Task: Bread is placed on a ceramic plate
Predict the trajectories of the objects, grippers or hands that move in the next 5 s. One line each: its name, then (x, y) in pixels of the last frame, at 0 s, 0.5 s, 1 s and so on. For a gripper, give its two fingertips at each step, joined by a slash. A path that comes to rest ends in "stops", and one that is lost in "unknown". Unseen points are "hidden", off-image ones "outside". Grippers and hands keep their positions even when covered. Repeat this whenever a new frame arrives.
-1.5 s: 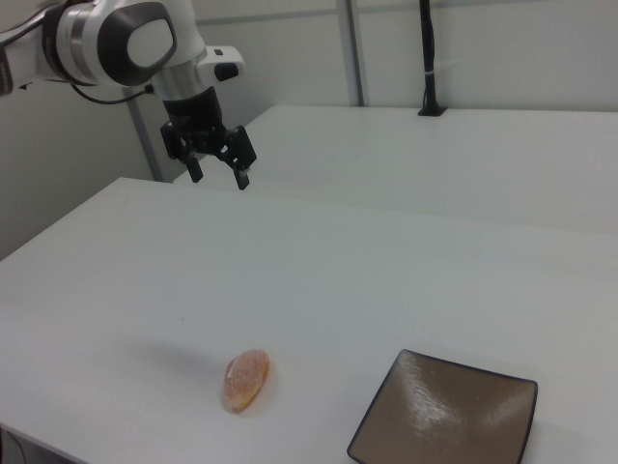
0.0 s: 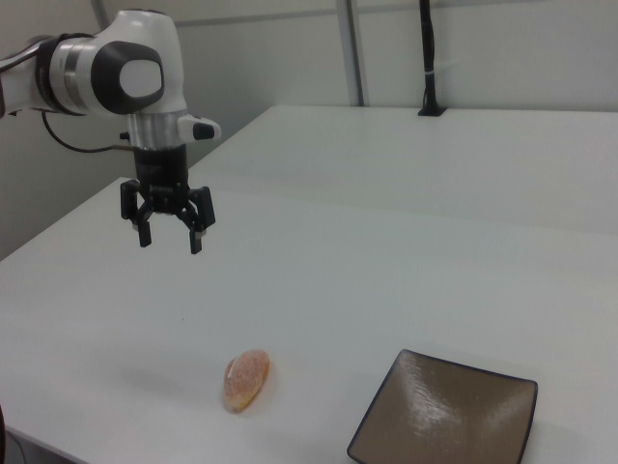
oval bread roll: (246, 381) (246, 381) (246, 381) (246, 381) (246, 381) (241, 370) (236, 360) (270, 348) (319, 337) (367, 326) (413, 366)
gripper: (196, 253)/(149, 247) (192, 300)/(145, 292) (217, 353)/(170, 348) (256, 363)/(212, 358) (263, 372)/(220, 366) (254, 380)/(235, 378) (246, 376)/(236, 374) (241, 288)/(230, 286) (274, 264)/(262, 262) (363, 303)/(349, 302) (430, 364)/(415, 363)

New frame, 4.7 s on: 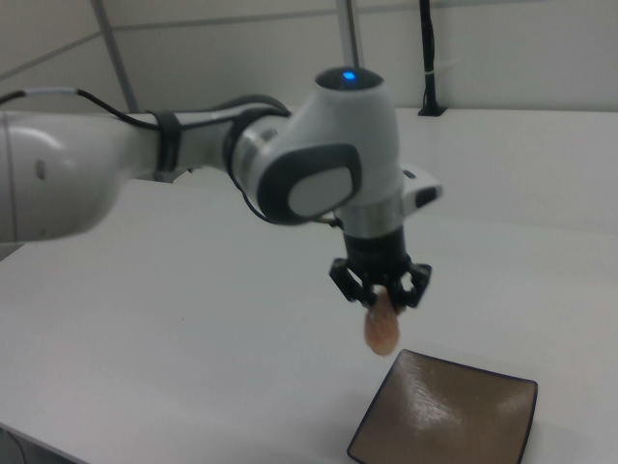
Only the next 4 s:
oval bread roll: (382, 322) (427, 387) (433, 408) (434, 422) stops
gripper: (393, 320)/(379, 318) (439, 385)/(425, 384) (456, 416)/(435, 412) (474, 409)/(414, 401) (451, 347)/(389, 343) (382, 215)/(328, 206) (282, 176)/(239, 160) (231, 199)/(192, 183) (239, 190)/(200, 178)

